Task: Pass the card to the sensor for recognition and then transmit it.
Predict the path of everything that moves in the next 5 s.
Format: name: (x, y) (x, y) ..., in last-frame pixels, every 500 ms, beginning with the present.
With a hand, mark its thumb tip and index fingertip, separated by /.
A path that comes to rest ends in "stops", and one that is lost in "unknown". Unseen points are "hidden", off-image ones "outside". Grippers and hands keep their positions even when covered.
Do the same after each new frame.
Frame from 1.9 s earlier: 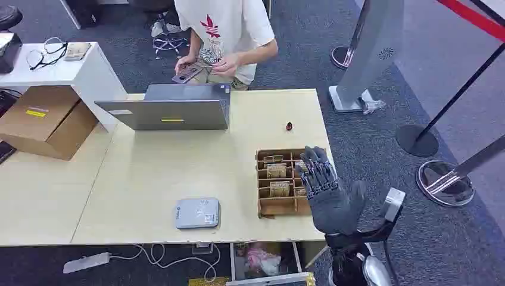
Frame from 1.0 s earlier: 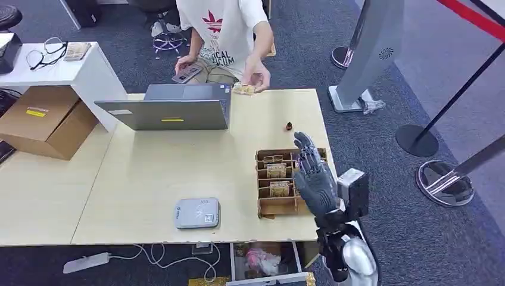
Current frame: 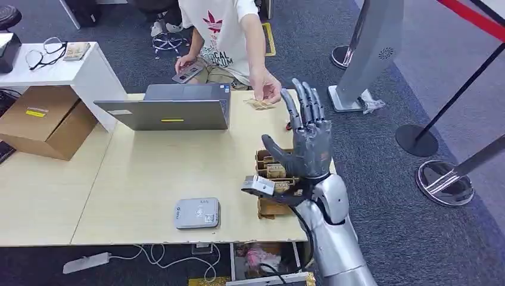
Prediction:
tan printed card: (259, 104) (261, 104) (260, 110) (261, 112) (258, 109) (230, 109) (203, 140) (195, 170) (194, 190) (198, 201) (202, 211)
robot hand: (264, 137)/(283, 90) (264, 129)/(279, 81) (267, 116)/(268, 104) (266, 115)/(266, 107) (271, 111)/(267, 104) (248, 110)/(248, 100) (223, 137)/(219, 127) (212, 164)/(209, 155) (207, 182)/(205, 174) (209, 193)/(208, 185) (211, 204)/(211, 196)
human hand on the right: (259, 99)/(267, 102) (260, 100)/(268, 103) (260, 107)/(267, 108) (260, 109)/(260, 118) (254, 99)/(261, 103) (238, 89)/(242, 97) (234, 96)/(239, 104) stops

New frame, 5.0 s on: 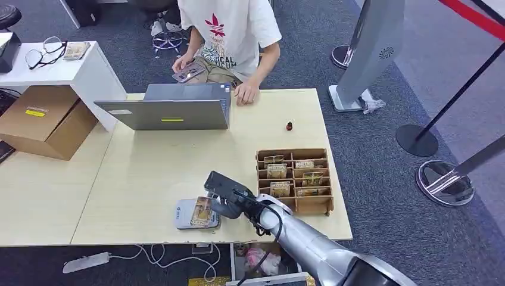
tan printed card: (202, 211) (200, 215) (199, 213) (211, 213) (218, 213) (219, 213) (208, 185) (218, 162) (234, 142) (246, 124) (244, 112)
robot hand: (211, 204)/(211, 196) (208, 205)/(208, 198) (206, 205)/(206, 197) (215, 203)/(215, 196) (220, 202)/(219, 195) (220, 202)/(220, 195) (214, 175)/(214, 168) (230, 155)/(230, 147) (251, 138)/(250, 130) (267, 122)/(266, 114) (262, 111)/(261, 103)
human hand on the left: (184, 66)/(175, 72) (183, 66)/(175, 72) (184, 66)/(175, 72) (191, 65)/(176, 72) (194, 65)/(178, 71) (195, 66)/(178, 71) (196, 67)/(178, 71) (193, 66)/(178, 71) (191, 66)/(177, 72) stops

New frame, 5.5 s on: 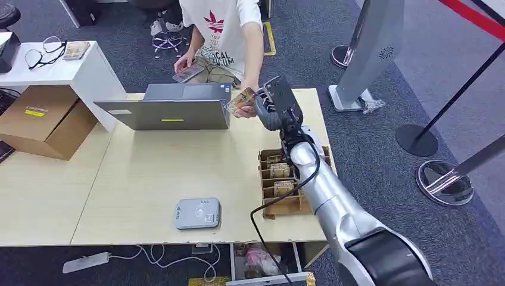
tan printed card: (241, 100) (232, 111) (254, 111) (239, 88) (224, 79) hidden hidden hidden hidden (230, 85) (236, 84)
robot hand: (257, 100)/(256, 92) (240, 121)/(250, 100) (231, 109)/(253, 75) (258, 136)/(284, 89) (281, 168)/(305, 117) (293, 172)/(297, 157) (292, 180)/(295, 160) (291, 182)/(293, 159) (290, 182)/(290, 159) (289, 182)/(288, 160) (285, 183)/(283, 163)
human hand on the right: (241, 94)/(236, 111) (236, 104)/(229, 118) (255, 96)/(253, 110) (238, 83)/(240, 96) (223, 77)/(227, 88) (213, 74)/(215, 82) (206, 73)/(206, 88) (210, 76)/(211, 90) (217, 80)/(220, 91) (224, 83)/(228, 91) (233, 81)/(237, 94)

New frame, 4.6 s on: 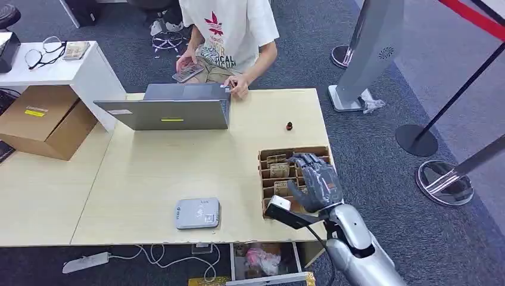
tan printed card: (230, 85) (237, 84) (243, 101) hidden hidden hidden hidden hidden hidden hidden hidden
robot hand: (289, 182)/(287, 160) (284, 184)/(282, 164) (281, 183)/(282, 167) (284, 184)/(284, 169) (288, 186)/(286, 172) stops
human hand on the right: (225, 84)/(230, 92) (235, 80)/(239, 95) (236, 102)/(242, 109) (235, 109)/(243, 115) (235, 110)/(244, 118) stops

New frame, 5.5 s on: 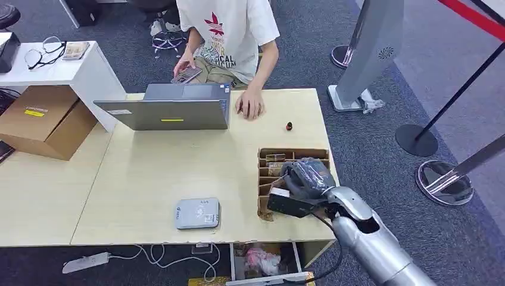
tan hotel key card: (280, 187) hidden hidden (273, 222) hidden hidden hidden hidden hidden hidden hidden
robot hand: (286, 177)/(282, 171) (288, 165)/(284, 160) (296, 146)/(292, 141) (302, 124)/(295, 119) (303, 138)/(304, 116) (305, 153)/(313, 113) (311, 170)/(323, 120) (320, 180)/(328, 142) (321, 180)/(321, 158) (323, 183)/(321, 162) (326, 182)/(323, 163)

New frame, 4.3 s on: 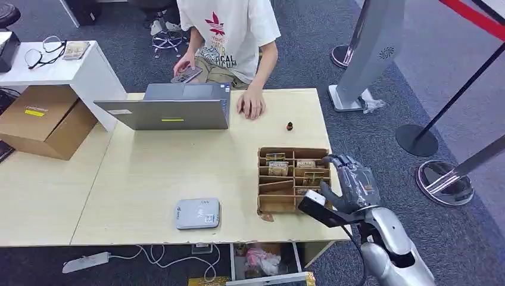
gold hotel key card: (313, 180) (313, 180) (313, 180) (313, 180) (313, 180) (314, 182) (309, 175) (302, 162) (295, 136) (278, 94) (262, 85)
robot hand: (322, 183)/(320, 161) (325, 183)/(322, 162) (325, 180)/(323, 161) (323, 178)/(321, 160) (318, 180)/(315, 166) (316, 180)/(315, 170) (312, 170)/(311, 163) (307, 153)/(305, 147) (303, 131)/(301, 123) (289, 93)/(285, 84) (271, 87)/(270, 78)
human hand on the left: (193, 69)/(175, 75) (192, 68)/(175, 75) (188, 65)/(173, 73) (184, 63)/(170, 69) (186, 64)/(172, 72) stops
human hand on the right: (238, 111)/(247, 118) (239, 111)/(248, 118) (240, 110)/(248, 118) (241, 110)/(249, 118) (241, 110)/(250, 118) (241, 110)/(250, 118) (241, 109)/(250, 118) (241, 108)/(249, 117) (244, 102)/(251, 110) (257, 80)/(258, 93) (257, 80)/(258, 90)

